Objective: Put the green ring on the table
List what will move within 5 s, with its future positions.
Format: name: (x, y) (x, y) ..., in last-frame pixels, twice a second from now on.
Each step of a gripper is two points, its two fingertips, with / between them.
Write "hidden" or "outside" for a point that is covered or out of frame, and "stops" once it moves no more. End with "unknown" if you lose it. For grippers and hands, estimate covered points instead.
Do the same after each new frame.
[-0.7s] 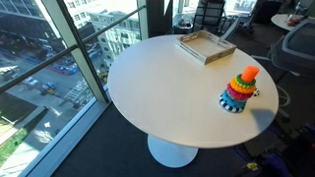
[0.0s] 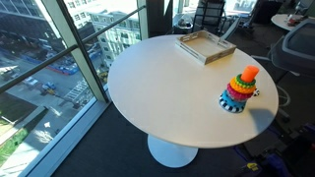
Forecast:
gripper: outside outside (310, 33)/(296, 43) (294, 49)/(279, 58) (292, 52)/(277, 61) (287, 60)/(272, 69) (280, 67)/(264, 75) (270, 73)/(254, 81) (260, 76)/(245, 85) (257, 77)/(242, 85) (257, 77)/(242, 85)

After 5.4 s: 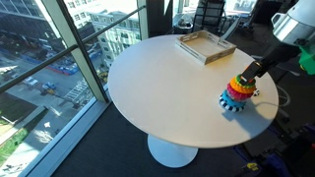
green ring: (246, 81) (246, 80) (246, 77) (252, 67) (259, 56) (264, 62) (264, 72) (259, 80) (255, 84) (253, 87) (252, 90)
gripper: (257, 77)/(242, 84) (254, 79)/(243, 85) (254, 76)/(242, 81) (259, 64)/(247, 68) (267, 56)/(254, 59) (273, 63)/(259, 65) (272, 74)/(258, 76) (266, 82)/(252, 83) (263, 84)/(250, 87) (262, 85)/(248, 88) (264, 84)/(246, 87)

